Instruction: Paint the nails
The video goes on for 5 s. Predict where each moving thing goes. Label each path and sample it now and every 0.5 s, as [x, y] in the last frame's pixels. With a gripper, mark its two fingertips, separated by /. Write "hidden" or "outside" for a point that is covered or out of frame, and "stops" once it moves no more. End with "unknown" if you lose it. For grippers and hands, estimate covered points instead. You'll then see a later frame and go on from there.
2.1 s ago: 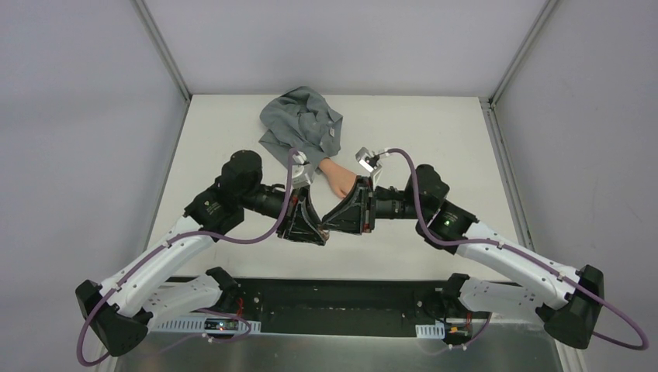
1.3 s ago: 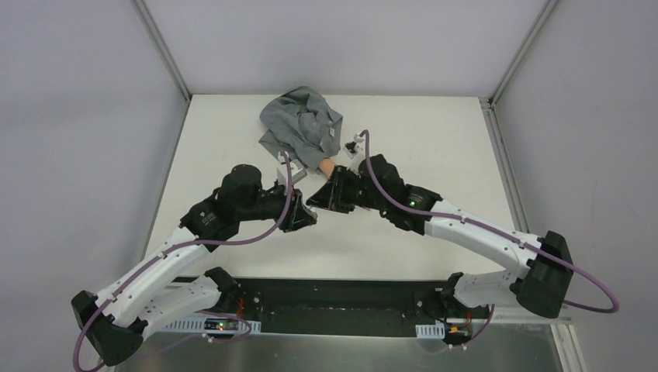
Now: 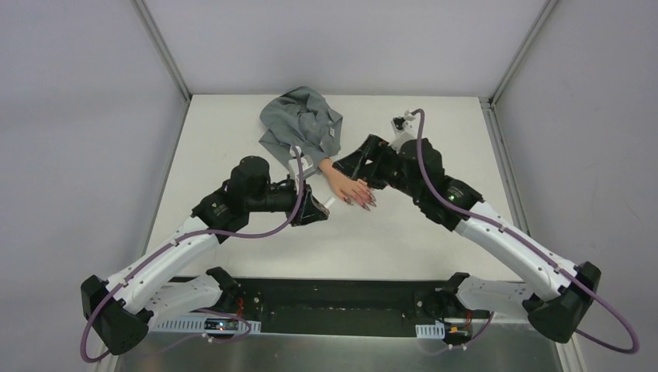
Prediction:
nail polish bottle with white cap: [325, 207] [333, 222] [332, 230] [331, 230] [331, 222] [326, 212] [322, 198] [318, 187] stops
robot's left gripper: [327, 209]/[329, 214] [334, 229]/[333, 234] [332, 236]/[330, 240] [332, 236]/[330, 240] [333, 228]/[332, 233] [329, 211]/[330, 216] [317, 199]/[320, 203] [322, 191]/[324, 195] stops
robot's right gripper: [334, 164]/[352, 170] [345, 217]/[348, 204] [337, 240]/[335, 225] [331, 231]/[331, 228] [332, 223]/[332, 220] [325, 205]/[327, 205] [313, 188]/[326, 189] [319, 196]/[324, 183] [312, 195]/[313, 182] [311, 191]/[311, 178] [312, 181]/[312, 178]

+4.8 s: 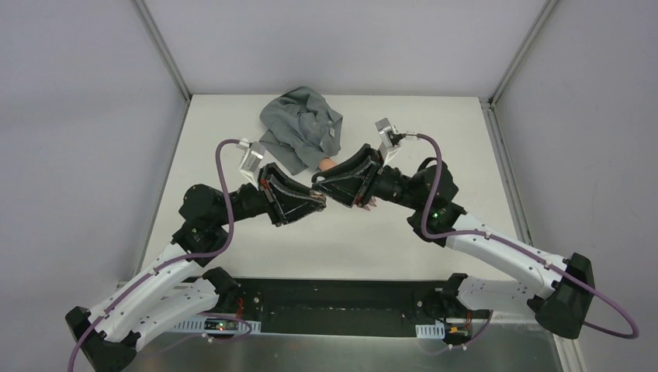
robot's left gripper: [324, 194]/[324, 199] [325, 194]/[325, 199] [323, 182]/[325, 186] [316, 175]/[319, 179] [320, 185]/[322, 189] [324, 202]/[325, 206] [324, 207]/[324, 212] [325, 203]/[325, 208] [322, 191]/[324, 195] [310, 189]/[313, 193] [300, 190]/[319, 211]
robot's right gripper: [312, 184]/[312, 177] [312, 181]/[313, 178] [308, 165]/[311, 164] [302, 157]/[307, 157] [292, 167]/[314, 161] [317, 191]/[322, 178] [312, 200]/[311, 194] [312, 192]/[313, 190] [303, 177]/[306, 176] [297, 178]/[301, 177] [314, 181]/[318, 179]

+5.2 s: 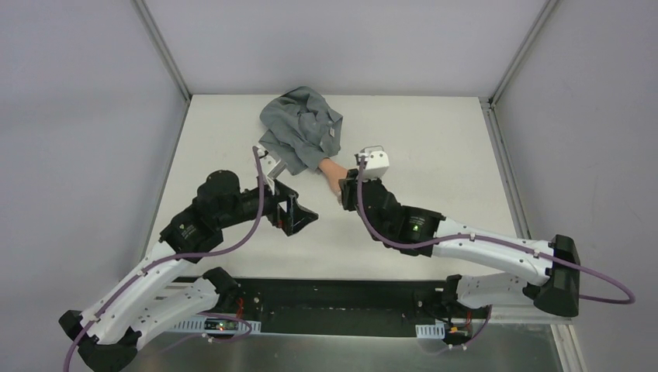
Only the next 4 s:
robot's left gripper: [299, 192]/[318, 213] [280, 179]/[305, 195] [277, 182]/[302, 197] [274, 181]/[300, 195] [273, 181]/[299, 195] [265, 178]/[293, 189] [235, 173]/[264, 172] [198, 173]/[233, 168] [194, 182]/[229, 177]
robot's right gripper: [342, 179]/[346, 179] [372, 201]/[376, 201] [373, 215]/[377, 215] [372, 218]/[376, 218] [365, 219]/[384, 217] [366, 205]/[392, 203] [410, 185]/[435, 194] [440, 173]/[464, 185] [444, 173]/[468, 184]

